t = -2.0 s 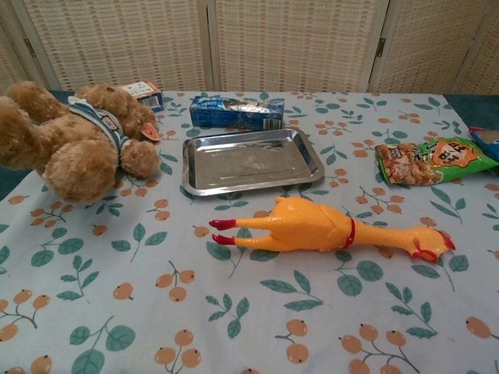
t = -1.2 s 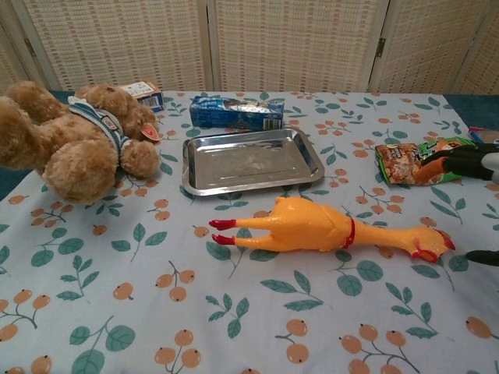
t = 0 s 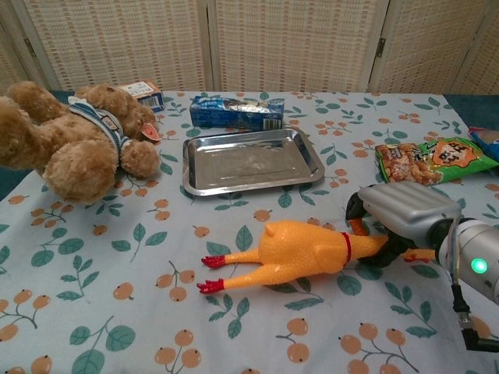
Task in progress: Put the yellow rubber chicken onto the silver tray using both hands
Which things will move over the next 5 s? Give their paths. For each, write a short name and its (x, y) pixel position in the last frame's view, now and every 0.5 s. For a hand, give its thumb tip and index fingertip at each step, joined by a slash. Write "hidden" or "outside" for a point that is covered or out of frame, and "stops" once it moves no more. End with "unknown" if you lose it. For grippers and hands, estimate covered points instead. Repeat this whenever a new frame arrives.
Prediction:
yellow rubber chicken: (312, 251) (318, 228) (295, 199) (274, 178) (277, 147) (284, 131) (288, 134) (290, 137) (293, 146) (294, 151) (296, 153)
left robot hand: outside outside outside (53, 202)/(108, 91) (175, 193)/(214, 95) (242, 168)/(266, 77) (229, 165)/(253, 80) (218, 165)/(237, 92) (222, 170)/(241, 103) (224, 176)/(237, 114) (228, 186)/(239, 121)
right robot hand: (360, 260)/(362, 234) (365, 231)/(369, 207) (337, 207)/(345, 181) (318, 189)/(328, 162) (316, 161)/(331, 133) (315, 157)/(325, 124) (319, 157)/(332, 126) (320, 159)/(334, 128) (320, 170)/(329, 138) (321, 173)/(329, 141) (325, 173)/(333, 140)

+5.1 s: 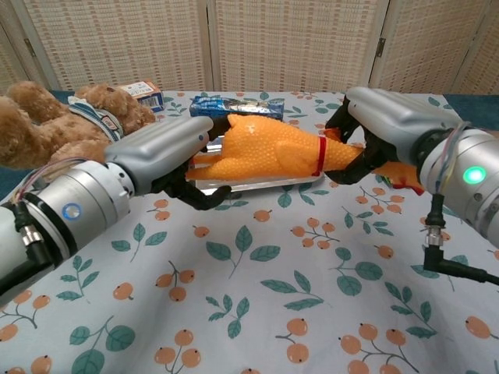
yellow rubber chicken: (297, 153) (299, 150) (300, 146) (301, 147) (302, 151) (305, 142) (284, 135) (260, 138) (255, 143) (278, 142) (282, 142)
left robot hand: (229, 189)/(240, 122) (239, 184)/(257, 104) (237, 164)/(245, 103) (239, 170)/(248, 104) (225, 184)/(243, 107) (146, 162)/(169, 82) (30, 168)/(54, 88) (2, 168)/(28, 86) (5, 161)/(30, 77) (5, 160)/(29, 78) (0, 158)/(23, 75)
right robot hand: (326, 173)/(334, 140) (327, 172)/(335, 140) (325, 171)/(334, 140) (328, 171)/(336, 139) (331, 172)/(339, 140) (336, 162)/(343, 132) (314, 151)/(319, 125) (285, 153)/(287, 127) (279, 159)/(278, 132) (279, 160)/(269, 96) (315, 152)/(296, 73)

